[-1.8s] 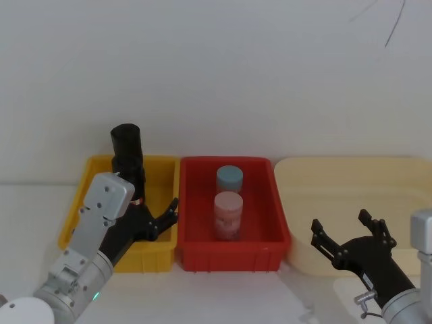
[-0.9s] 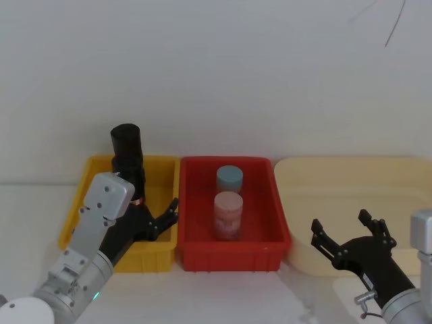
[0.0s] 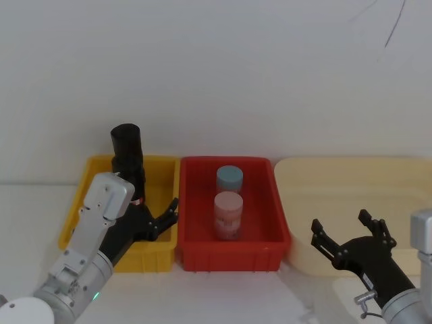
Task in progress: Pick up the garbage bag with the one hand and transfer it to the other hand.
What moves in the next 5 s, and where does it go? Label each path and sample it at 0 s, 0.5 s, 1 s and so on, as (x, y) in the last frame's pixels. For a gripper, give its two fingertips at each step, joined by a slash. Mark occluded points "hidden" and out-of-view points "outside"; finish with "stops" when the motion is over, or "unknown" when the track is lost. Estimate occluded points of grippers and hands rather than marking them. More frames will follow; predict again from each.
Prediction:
robot's right gripper: (315, 222)/(360, 211) (315, 222)/(360, 211) (315, 228)/(360, 216) (298, 236)/(341, 217) (261, 231)/(302, 209) (236, 222)/(274, 200) (214, 213)/(251, 190) (204, 212)/(240, 188) (206, 209)/(240, 186) (208, 207)/(241, 186) (213, 203)/(236, 188)

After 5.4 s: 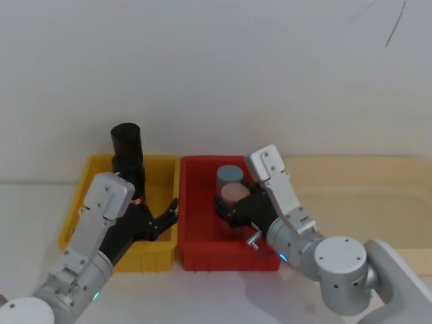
pink-lidded jar: (234, 207) (276, 160) (317, 127) (345, 153) (346, 188) (343, 207) (342, 211) stops
robot's left gripper: (136, 178)/(178, 201) (137, 177)/(178, 201) (137, 177)/(178, 201) (137, 177)/(178, 201) (137, 178)/(178, 201) (137, 177)/(178, 201) (143, 169)/(184, 193) (141, 170)/(183, 195) (113, 177)/(158, 200) (70, 183)/(118, 201) (73, 185)/(116, 201)
robot's right gripper: (215, 197)/(239, 182) (243, 146)/(271, 132) (304, 108)/(335, 97) (328, 141)/(359, 132) (329, 174)/(361, 164) (325, 186)/(366, 173) (326, 189)/(366, 176) stops

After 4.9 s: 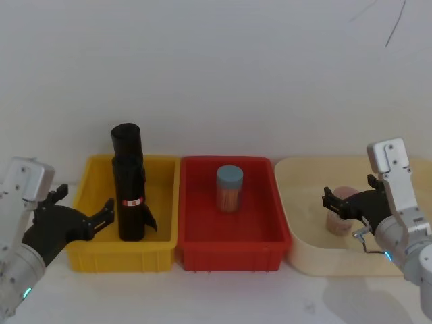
black garbage bag roll: (130, 198) (130, 198) (130, 198) (135, 198) (138, 198) (145, 175) (160, 146) (199, 136) (223, 127) (232, 124) (234, 123)
robot's left gripper: (69, 185)/(114, 201) (92, 184)/(131, 200) (116, 185)/(152, 202) (131, 188)/(155, 200) (136, 189)/(154, 198) (144, 165)/(160, 175) (160, 137)/(176, 146) (200, 129)/(215, 137) (227, 119)/(241, 128) (234, 116)/(248, 126) (236, 115)/(250, 125)
robot's right gripper: (326, 190)/(366, 177) (326, 190)/(366, 177) (326, 190)/(366, 177) (326, 190)/(366, 177) (326, 190)/(366, 177) (326, 190)/(366, 177) (326, 190)/(366, 177) (326, 190)/(366, 177) (326, 190)/(366, 177) (314, 182)/(354, 168) (289, 179)/(327, 162)

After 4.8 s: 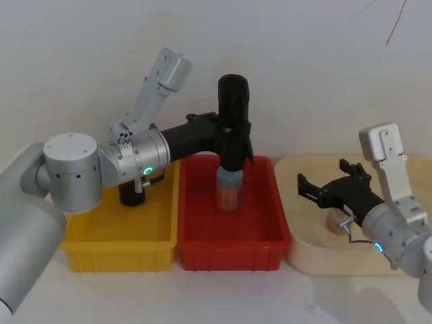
black garbage bag roll: (234, 123) (234, 123) (234, 122) (235, 122) (235, 122) (235, 122) (235, 122) (235, 122) (236, 122) (236, 122) (265, 127)
robot's left gripper: (235, 115)/(249, 125) (236, 115)/(250, 125) (236, 115)/(251, 125) (236, 115)/(251, 125) (236, 115)/(251, 125) (236, 115)/(251, 125) (236, 115)/(251, 125) (236, 115)/(251, 125) (236, 115)/(251, 125) (231, 110)/(257, 129) (228, 109)/(259, 131)
robot's right gripper: (299, 177)/(339, 162) (274, 182)/(311, 165) (258, 174)/(294, 155) (241, 173)/(276, 152) (228, 169)/(263, 147) (215, 166)/(248, 144) (206, 156)/(239, 136) (206, 150)/(231, 135) (209, 147)/(226, 136) (212, 146)/(230, 136) (236, 148)/(255, 139)

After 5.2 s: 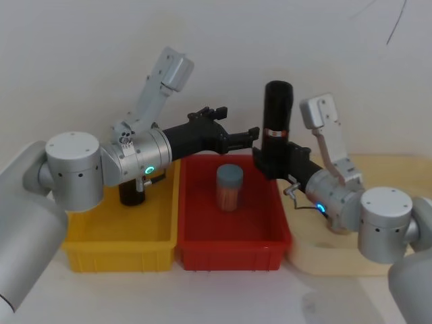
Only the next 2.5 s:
black garbage bag roll: (276, 130) (314, 138) (330, 154) (334, 169) stops
robot's right gripper: (253, 149)/(271, 142) (300, 149)/(320, 143) (315, 152)/(348, 142) (319, 153)/(357, 142) (327, 155)/(365, 145) (341, 161)/(382, 153)

